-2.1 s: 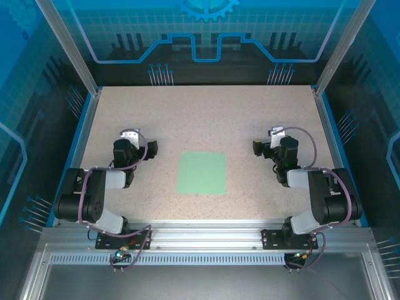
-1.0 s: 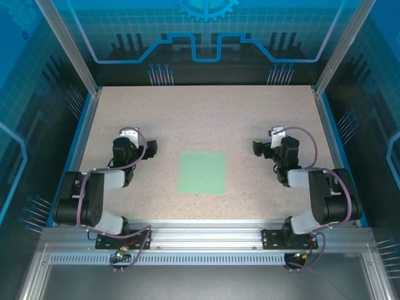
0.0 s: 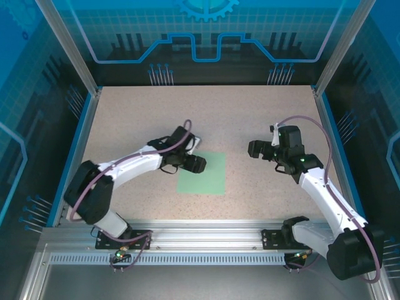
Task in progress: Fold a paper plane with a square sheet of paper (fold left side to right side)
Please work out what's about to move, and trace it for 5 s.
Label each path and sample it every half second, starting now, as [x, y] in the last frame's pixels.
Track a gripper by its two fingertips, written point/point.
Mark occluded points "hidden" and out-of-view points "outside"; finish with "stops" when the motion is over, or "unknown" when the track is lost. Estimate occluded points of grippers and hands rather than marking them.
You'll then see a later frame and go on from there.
green paper sheet: [201, 172] [202, 172] [205, 168] [211, 156] [211, 156] [211, 156] [211, 156] [210, 155] [209, 155] [213, 148] [220, 137]
robot's left gripper: [187, 161]/[202, 166] [201, 172]/[209, 177] [206, 166]/[213, 171] [210, 155]/[218, 160] [191, 151]/[203, 152] [194, 166]/[203, 165] [193, 169]/[202, 168] [194, 169]/[202, 168] [194, 169]/[202, 167] [186, 159]/[197, 157] [176, 136]/[186, 134]
robot's right gripper: [252, 146]/[274, 148] [253, 149]/[275, 152] [254, 151]/[276, 153] [254, 151]/[276, 153] [238, 153]/[259, 154] [218, 141]/[237, 140] [213, 145]/[233, 144] [210, 147]/[229, 146] [207, 155]/[221, 153] [209, 152]/[215, 151] [220, 134]/[224, 133]

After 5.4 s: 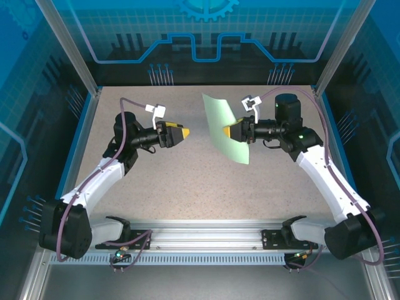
green paper sheet: [226, 129] [214, 132] [215, 132] [219, 137] [213, 156] [211, 159] [212, 160] [215, 160] stops
robot's left gripper: [183, 127]/[189, 131] [195, 125]/[196, 134] [197, 132]/[197, 132] [200, 141]/[200, 141] [197, 157]/[197, 157] [194, 158]/[194, 158] [195, 157]/[199, 156] [206, 159]/[212, 156] [210, 157]/[211, 157] stops
robot's right gripper: [224, 130]/[226, 128] [220, 135]/[220, 131] [222, 130]/[223, 126] [232, 135]/[244, 131] [231, 155]/[240, 156] [225, 159]/[227, 159] [224, 165]/[227, 165] [223, 164]/[226, 165] [226, 151]/[232, 153] [217, 155]/[224, 159] [217, 158]/[217, 158]

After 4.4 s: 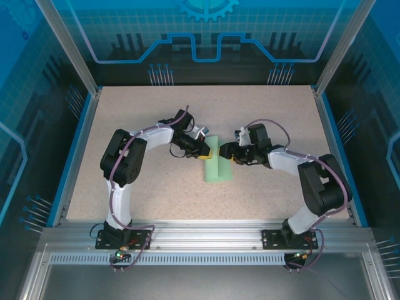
robot's left gripper: [211, 157]/[211, 157] [211, 157]/[211, 157] [201, 157]/[208, 155] [204, 160]/[213, 159] stops
robot's right gripper: [218, 153]/[225, 157] [216, 158]/[217, 158] [222, 157]/[223, 157] [227, 160]/[228, 161] [227, 161]/[231, 161] [237, 157]/[248, 160] [245, 154]/[260, 160] [246, 154]/[261, 160] [246, 153]/[261, 160] [246, 153]/[261, 160] [243, 156]/[256, 162]

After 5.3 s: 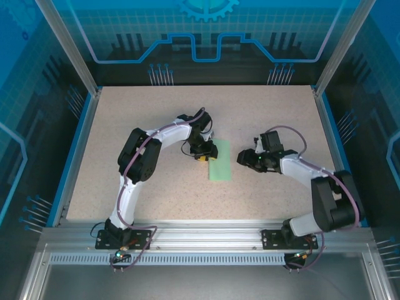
robot's left gripper: [207, 161]/[214, 160] [207, 161]/[214, 160] [207, 161]/[215, 160] [204, 158]/[214, 157] [219, 158]/[221, 157] [215, 162]/[217, 162] [211, 163]/[214, 163] [211, 161]/[213, 160] [216, 165]/[219, 164] stops
robot's right gripper: [239, 160]/[247, 164] [229, 163]/[229, 163] [228, 163]/[228, 163] [228, 163]/[229, 164] [228, 163]/[229, 164] [228, 163]/[229, 164] [228, 164]/[229, 164] [228, 163]/[229, 164] [228, 163]/[228, 164] [227, 158]/[227, 158] [221, 154]/[221, 154]

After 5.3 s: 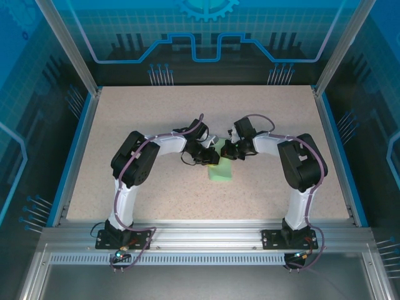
robot's left gripper: [216, 165]/[218, 165] [212, 171]/[215, 171] [209, 183]/[211, 183] [211, 169]/[213, 169] [213, 161]/[216, 160] [213, 161]/[215, 161] [213, 162]/[215, 161] [215, 160]/[217, 159] [216, 158]/[219, 158] [216, 157]/[218, 157] [212, 150]/[214, 149]
robot's right gripper: [222, 156]/[222, 156] [222, 157]/[222, 157] [222, 157]/[222, 157] [222, 157]/[222, 157] [222, 157]/[222, 157] [222, 153]/[224, 154] [222, 169]/[223, 169] [226, 175]/[227, 175] stops

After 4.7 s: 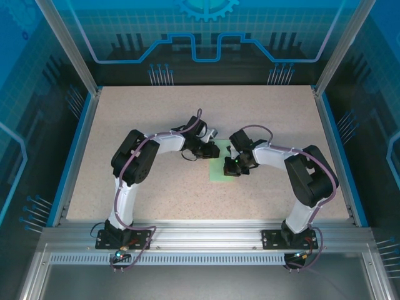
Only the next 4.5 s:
robot's left gripper: [216, 156]/[218, 156] [211, 145]/[213, 145] [208, 139]/[211, 138] [201, 138]/[205, 137] [213, 159]/[216, 159] [211, 163]/[214, 162] stops
robot's right gripper: [227, 175]/[227, 175] [227, 175]/[227, 175] [227, 174]/[227, 174] [221, 166]/[229, 167] [234, 160]/[245, 164] [234, 164]/[241, 167] [230, 164]/[235, 167] [229, 167]/[233, 170] stops

